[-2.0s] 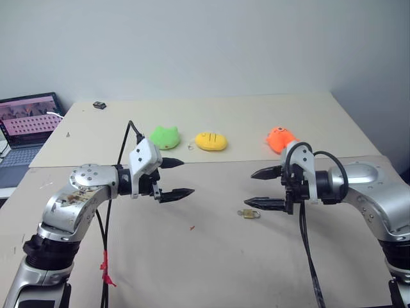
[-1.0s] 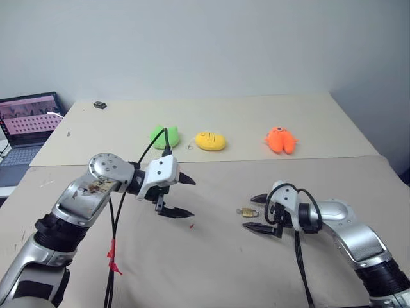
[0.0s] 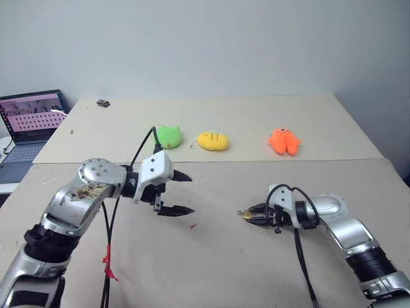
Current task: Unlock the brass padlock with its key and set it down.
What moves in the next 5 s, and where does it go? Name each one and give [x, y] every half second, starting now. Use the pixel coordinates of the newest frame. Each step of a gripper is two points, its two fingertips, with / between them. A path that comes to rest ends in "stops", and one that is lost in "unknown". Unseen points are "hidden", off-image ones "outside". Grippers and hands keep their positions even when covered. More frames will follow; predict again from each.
brass padlock: [250, 215] [242, 189] [231, 184] [229, 182] [229, 176] [229, 176] [229, 176] [229, 176] [231, 176] [233, 176] [235, 175]
small silver key: [240, 212] [232, 187] [219, 183] [217, 181] [218, 175] [218, 175] [218, 175] [218, 175] hidden hidden hidden
left gripper: [192, 180]/[195, 211] [195, 179]/[207, 187] [211, 177]/[216, 179] [213, 177]/[217, 178] [215, 178]/[218, 179] [217, 177]/[221, 179] [220, 178]/[224, 180] [220, 176]/[224, 177] [222, 175]/[224, 175] [225, 174]/[226, 175] [227, 173]/[227, 174]
right gripper: [247, 210]/[245, 219] [239, 184]/[237, 194] [227, 177]/[225, 190] [225, 175]/[224, 188] [225, 170]/[225, 183] [225, 170]/[225, 183] [225, 170]/[225, 183] [225, 170]/[225, 183] [227, 170]/[226, 183] [229, 169]/[228, 182] [231, 168]/[229, 181]

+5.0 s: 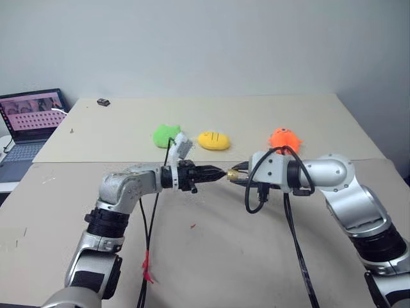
left gripper: [227, 173]/[227, 174] [213, 162]/[217, 164] [222, 172]/[225, 174] [228, 174]/[231, 173] [226, 178]/[229, 178] [227, 178]/[229, 178] [227, 178]/[229, 178] [227, 175]/[229, 174] stops
right gripper: [231, 168]/[229, 181] [227, 169]/[226, 182] [226, 170]/[224, 183] [225, 171]/[222, 184] [224, 171]/[222, 184] [230, 163]/[226, 184] [235, 155]/[231, 183] [237, 169]/[235, 180] [237, 176]/[237, 178] [238, 173]/[238, 175] [239, 167]/[239, 168]

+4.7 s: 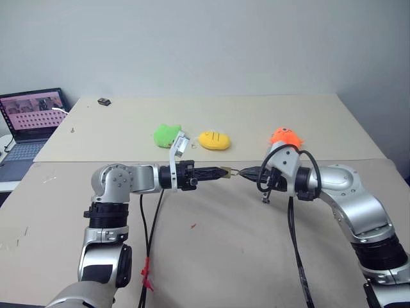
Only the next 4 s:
brass padlock: [227, 173] [228, 172] [228, 172] [228, 174] [222, 188] [217, 202] [219, 207] [215, 210] [219, 213]
left gripper: [225, 173]/[228, 172] [226, 173]/[229, 172] [226, 173]/[229, 172] [226, 176]/[228, 175] [220, 190]/[223, 189] [215, 203]/[218, 203] [211, 208]/[218, 205] [197, 210]/[210, 203] [156, 188]/[170, 198]
right gripper: [238, 172]/[238, 173] [239, 164]/[239, 165] [241, 156]/[241, 157] [241, 154]/[241, 158] [240, 164]/[237, 180] [239, 174]/[233, 202] [239, 175]/[231, 205] [239, 175]/[231, 203] [243, 178]/[235, 203]

